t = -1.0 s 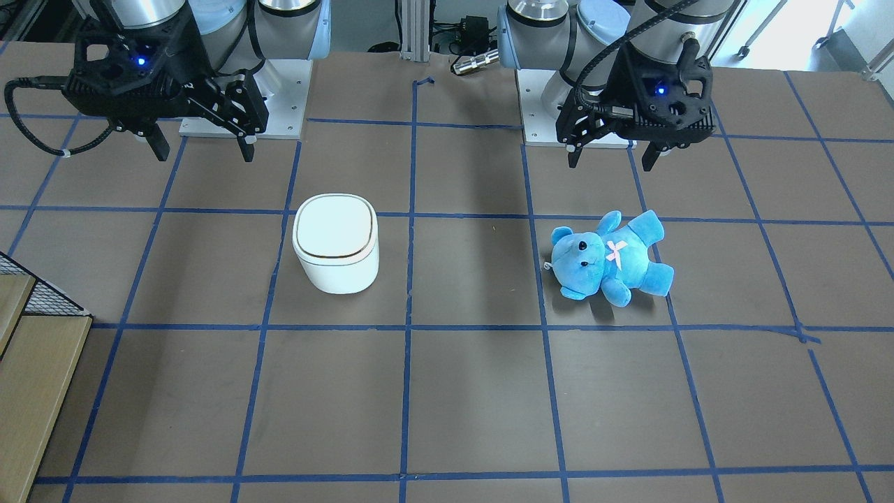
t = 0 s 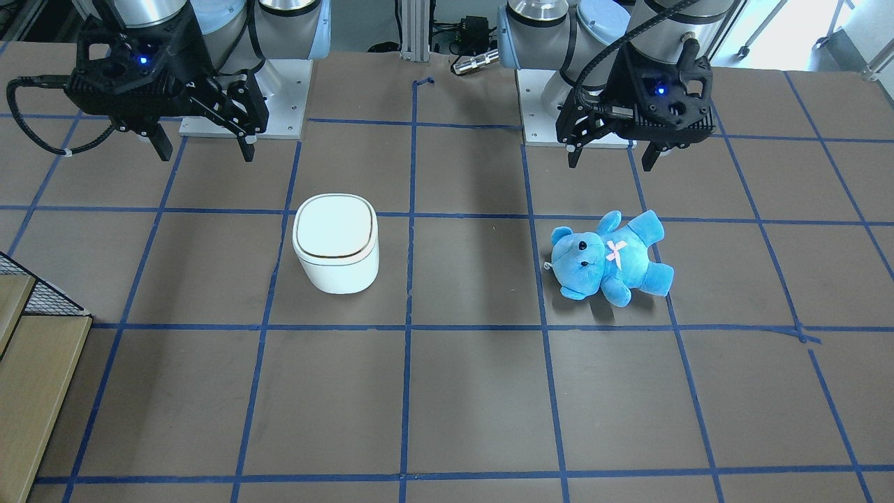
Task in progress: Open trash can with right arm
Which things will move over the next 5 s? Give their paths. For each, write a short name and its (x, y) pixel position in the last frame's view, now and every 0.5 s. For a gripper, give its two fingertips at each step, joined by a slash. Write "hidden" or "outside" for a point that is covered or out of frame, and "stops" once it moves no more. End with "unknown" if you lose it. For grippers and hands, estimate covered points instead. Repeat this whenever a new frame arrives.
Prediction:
robot's right gripper: (247, 157)/(171, 155) (237, 167)/(184, 166) (210, 176)/(210, 176) (213, 177)/(213, 177) (228, 175)/(228, 175) (281, 186)/(281, 186) (306, 208)/(306, 208) (314, 220)/(314, 220) (318, 227)/(318, 227) (318, 228)/(318, 228) (318, 218)/(302, 217)

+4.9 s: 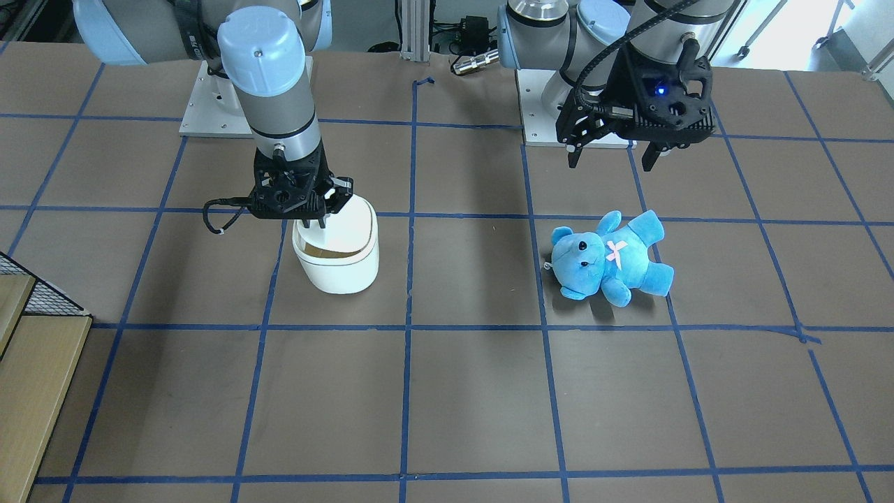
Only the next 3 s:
robot's right gripper: (316, 222)/(309, 222) (322, 183)/(260, 181) (296, 160)/(222, 156) (270, 170)/(193, 165) (240, 173)/(160, 171) stops

